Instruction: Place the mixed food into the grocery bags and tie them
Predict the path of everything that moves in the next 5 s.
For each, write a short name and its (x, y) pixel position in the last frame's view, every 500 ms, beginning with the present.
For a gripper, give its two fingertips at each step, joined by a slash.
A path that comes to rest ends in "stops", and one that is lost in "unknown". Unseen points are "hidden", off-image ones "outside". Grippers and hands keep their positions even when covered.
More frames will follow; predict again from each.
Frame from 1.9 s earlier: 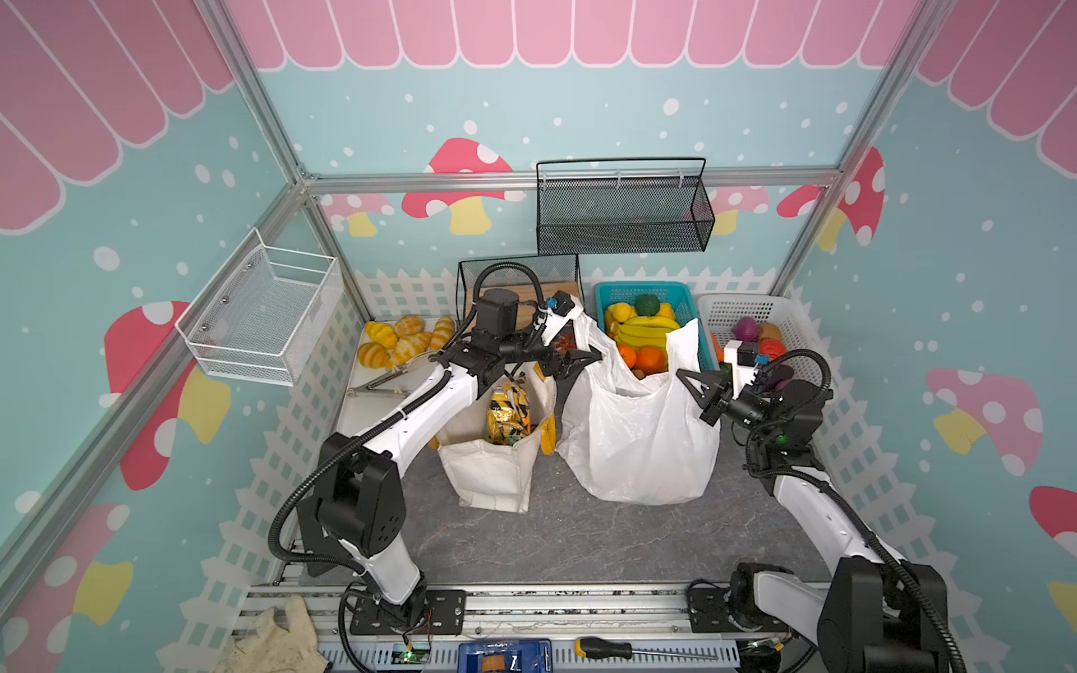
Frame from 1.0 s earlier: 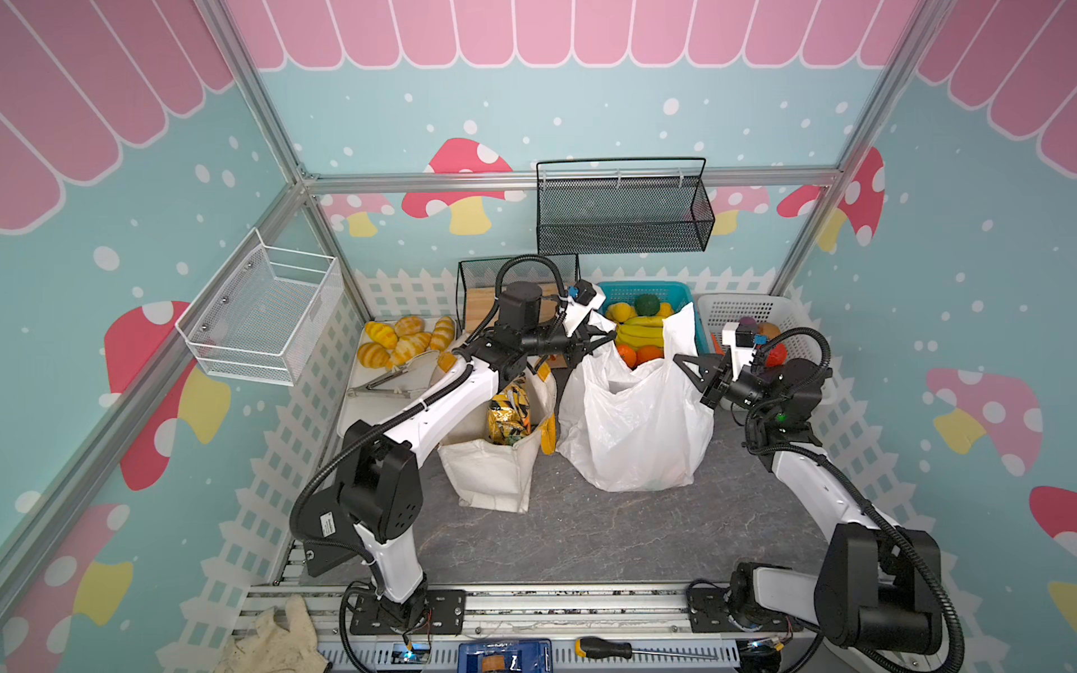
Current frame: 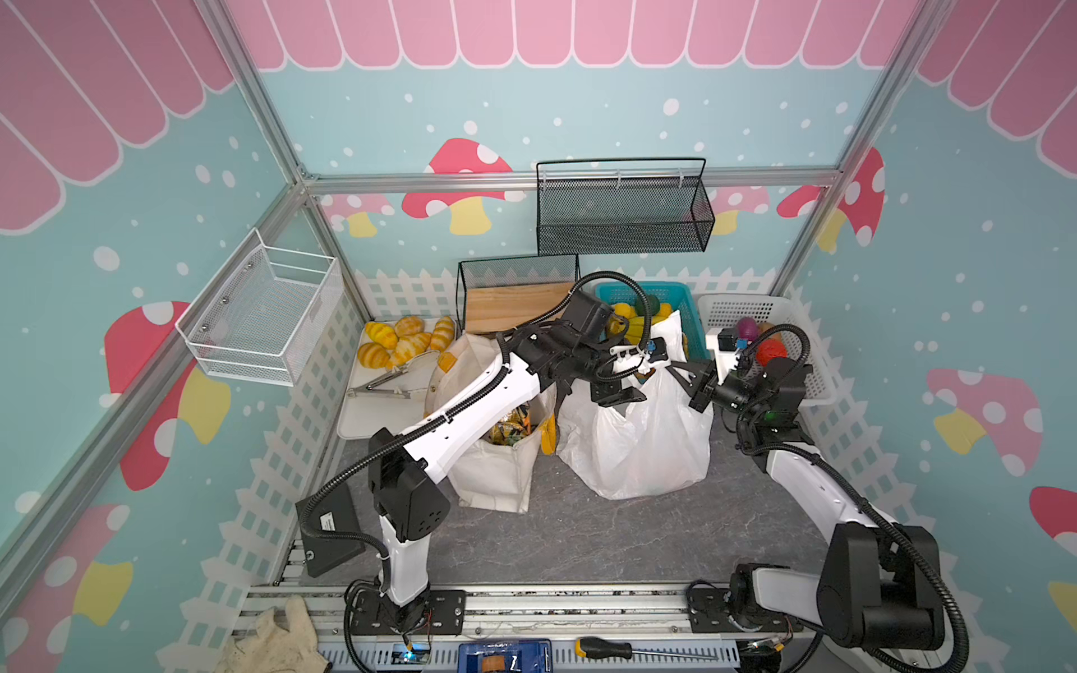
robot's left gripper: (640, 366)/(643, 398) (626, 355)/(628, 397) (605, 338)/(608, 381) (605, 346)/(600, 389) (618, 348)/(614, 378) (632, 347)/(631, 355) (647, 375)/(647, 376) (639, 359)/(639, 360) (642, 362)/(642, 363) (649, 358)/(649, 359) (652, 365)/(653, 366)

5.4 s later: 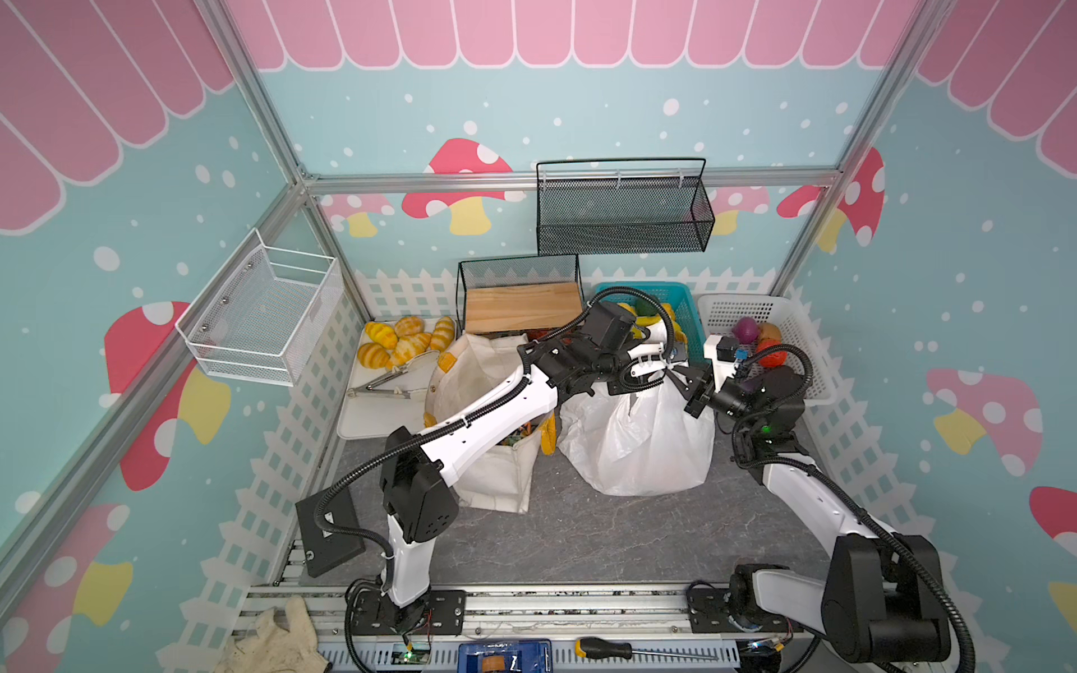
robot's left gripper: (650, 363)/(651, 364) (640, 323)/(648, 357) (654, 351)/(656, 359) (656, 381)/(656, 382) (652, 370)/(652, 372) (652, 374)/(653, 380) (653, 384)/(653, 386) (654, 385)/(654, 385) (654, 385)/(654, 386) (650, 386)/(651, 403) (624, 343)/(631, 376)

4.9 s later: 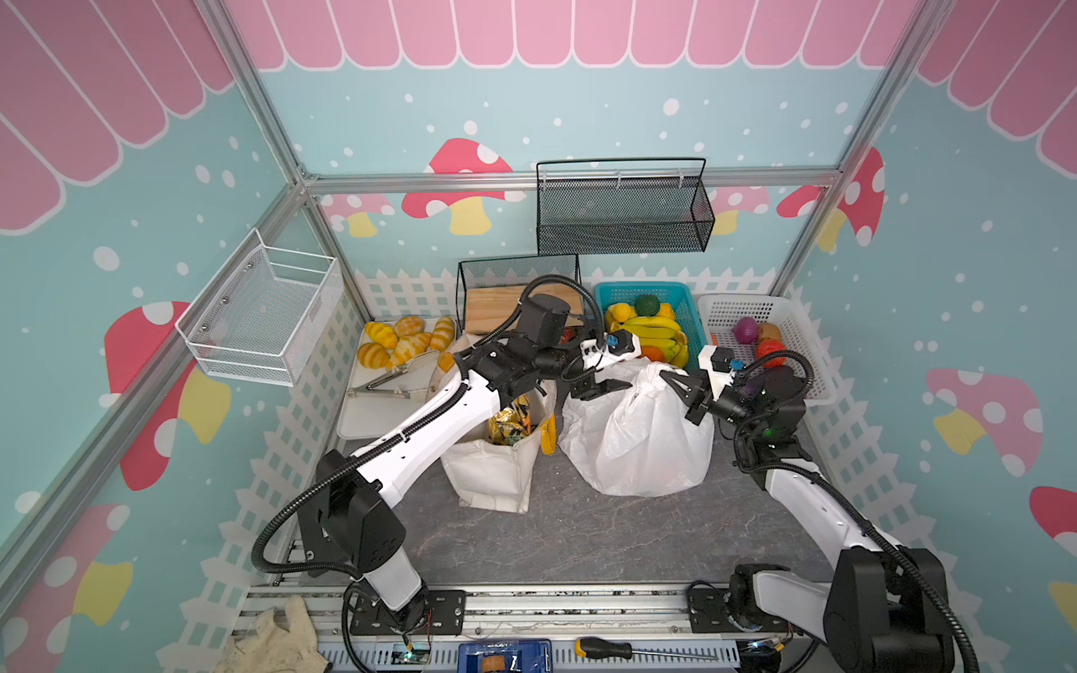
robot's left gripper: (626, 354)/(630, 386) (644, 358)/(649, 389) (654, 374)/(655, 376) (650, 378)/(650, 379) (649, 377)/(649, 378) (635, 373)/(636, 385) (634, 375)/(634, 376) (642, 391)/(642, 392) (642, 385)/(650, 393) (643, 367)/(651, 394) (646, 381)/(647, 387)
robot's right gripper: (661, 371)/(662, 371) (660, 379)/(660, 378) (660, 377)/(660, 376) (656, 386)/(667, 370) (652, 381)/(656, 375) (656, 375)/(657, 374) (649, 375)/(650, 374) (646, 379)/(647, 378) (652, 385)/(653, 384) stops

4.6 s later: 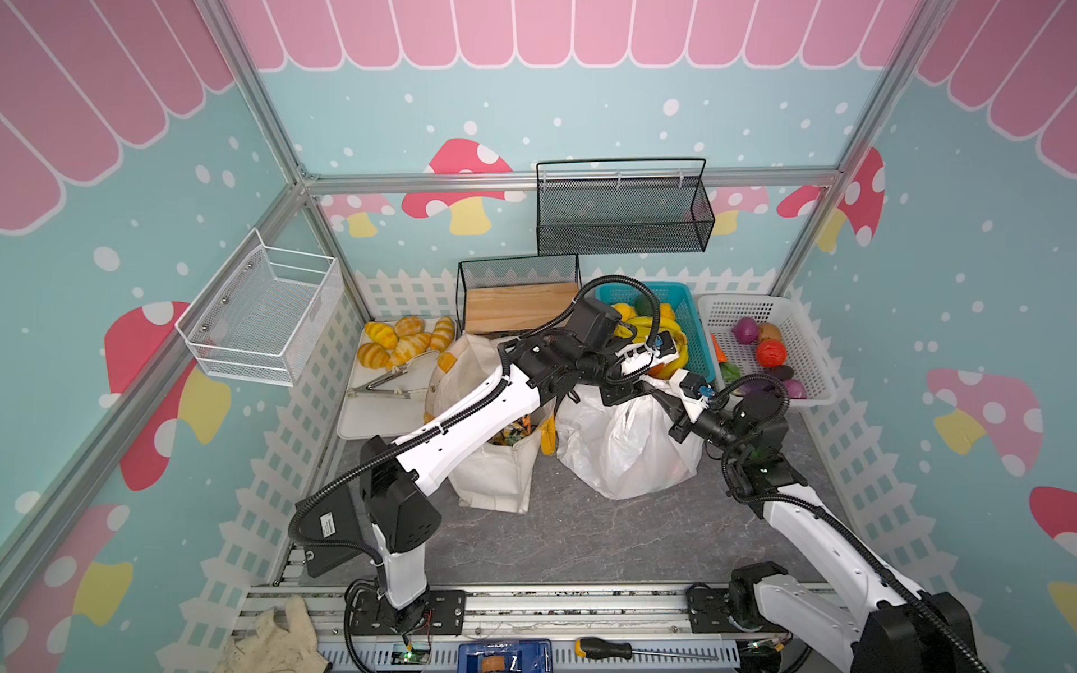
robot's left gripper: (646, 367)/(653, 390) (645, 383)/(645, 385) (638, 382)/(638, 383) (641, 385)/(641, 386) (639, 384)/(639, 385) (639, 382)/(639, 382) (633, 370)/(633, 371) (629, 373)/(629, 374) (627, 381)/(627, 382) stops
robot's right gripper: (648, 387)/(649, 386) (649, 389)/(650, 387) (641, 395)/(653, 382) (629, 404)/(650, 380) (634, 389)/(652, 375) (655, 383)/(656, 383) (650, 393)/(663, 385) (633, 384)/(656, 363) (638, 386)/(657, 364) (634, 405)/(648, 380) (630, 391)/(639, 372)

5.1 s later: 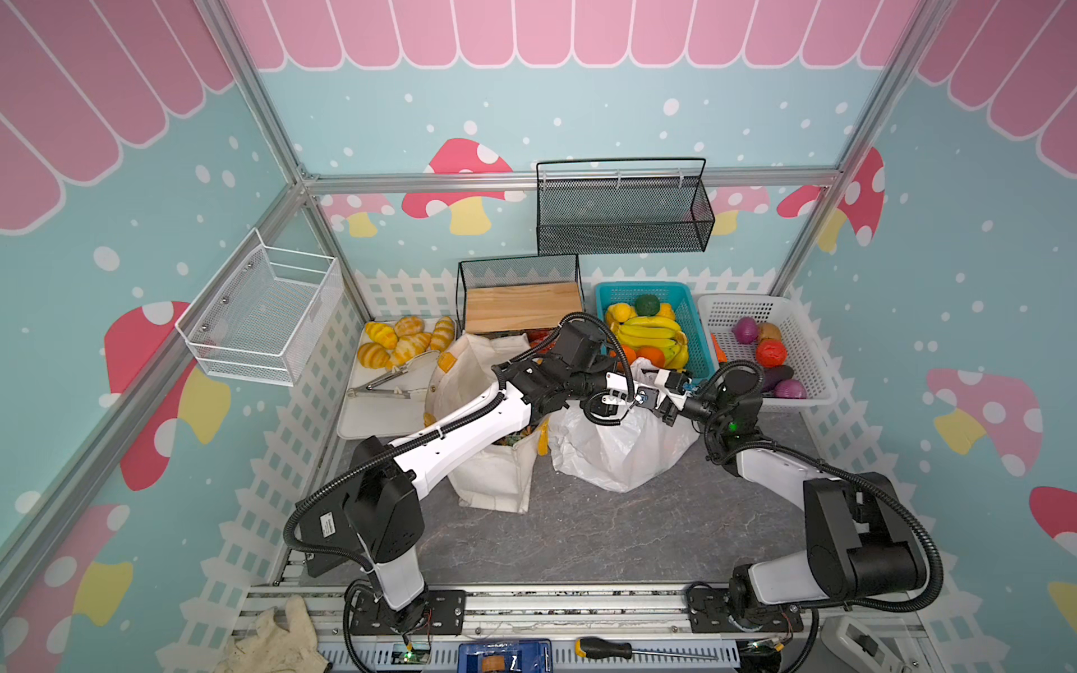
robot's left gripper: (634, 386)/(634, 387) (633, 387)/(633, 388) (620, 370)/(619, 394) (615, 381)/(616, 387) (610, 382)/(611, 382) (617, 401)/(617, 402) (628, 412)/(635, 423) (609, 363)/(620, 401) (637, 380)/(637, 397) (625, 381)/(625, 382) (610, 370)/(615, 397)
robot's right gripper: (629, 390)/(637, 371) (626, 381)/(626, 380) (639, 392)/(639, 391) (642, 389)/(642, 388) (628, 396)/(629, 395) (629, 390)/(630, 390) (638, 384)/(639, 384) (635, 391)/(635, 390) (632, 397)/(633, 396) (654, 406)/(673, 389) (663, 386)/(664, 385)

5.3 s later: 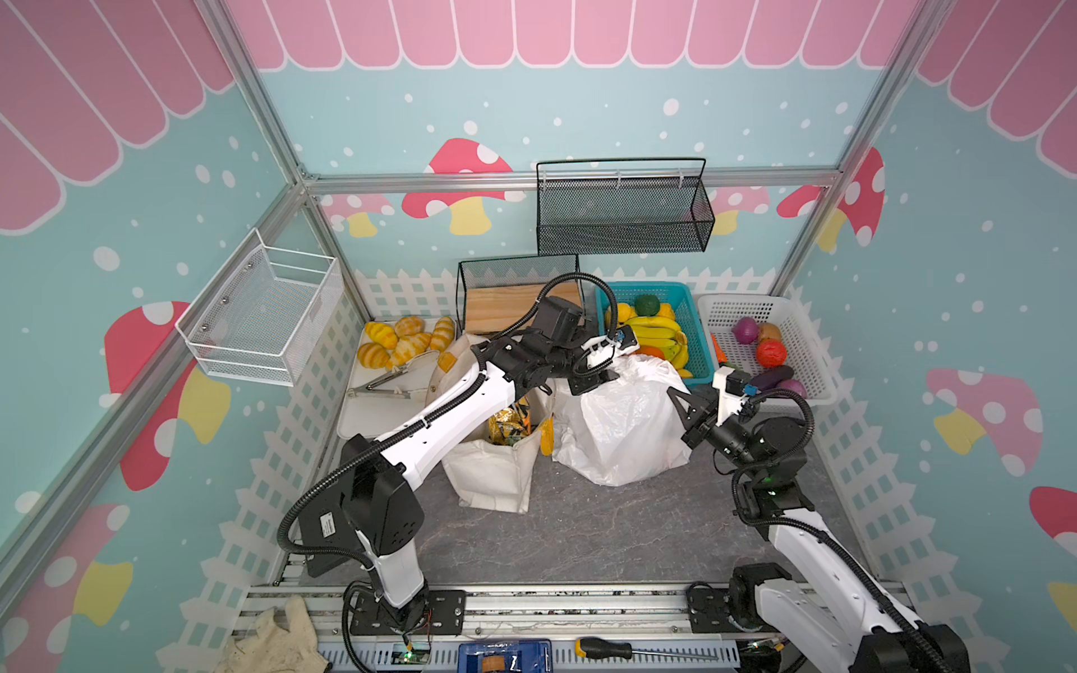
robot's left gripper: (609, 354)/(616, 376) (594, 364)/(609, 402) (631, 369)/(635, 405) (630, 343)/(633, 362) (634, 343)/(652, 390) (627, 350)/(632, 366) (638, 354)/(639, 355) (642, 369)/(643, 370) (629, 348)/(632, 383) (539, 310)/(560, 350) (584, 309)/(591, 352)
robot's right gripper: (669, 388)/(670, 388) (666, 391)/(667, 391) (663, 387)/(664, 386) (664, 387)/(665, 386) (662, 385)/(663, 384) (662, 386)/(663, 386) (651, 396)/(666, 379) (636, 399)/(649, 373) (651, 372)/(651, 372) stops

